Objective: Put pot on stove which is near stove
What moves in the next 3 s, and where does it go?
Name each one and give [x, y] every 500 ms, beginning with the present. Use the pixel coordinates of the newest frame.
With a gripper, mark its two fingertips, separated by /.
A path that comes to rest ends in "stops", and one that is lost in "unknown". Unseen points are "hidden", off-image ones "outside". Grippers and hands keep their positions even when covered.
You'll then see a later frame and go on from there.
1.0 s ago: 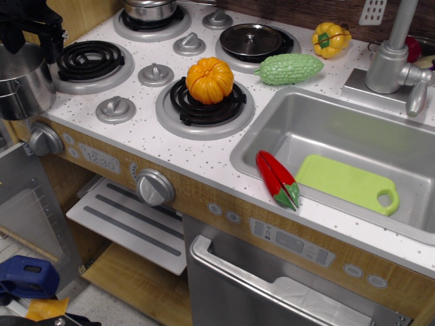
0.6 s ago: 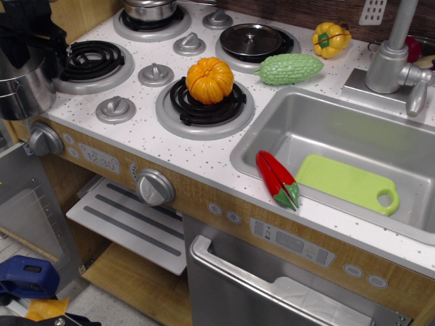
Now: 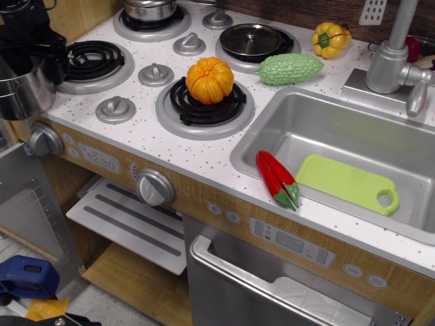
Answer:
steel pot with side handles: [18, 81] [17, 81] [15, 77] [24, 49] [41, 21] [62, 29] [74, 41]
black robot gripper: [24, 79]/[56, 85] [30, 78]/[45, 83] [33, 77]/[40, 81] [42, 50]/[50, 54] [58, 21]/[66, 25] [76, 29]/[85, 33] [91, 37]/[100, 41]

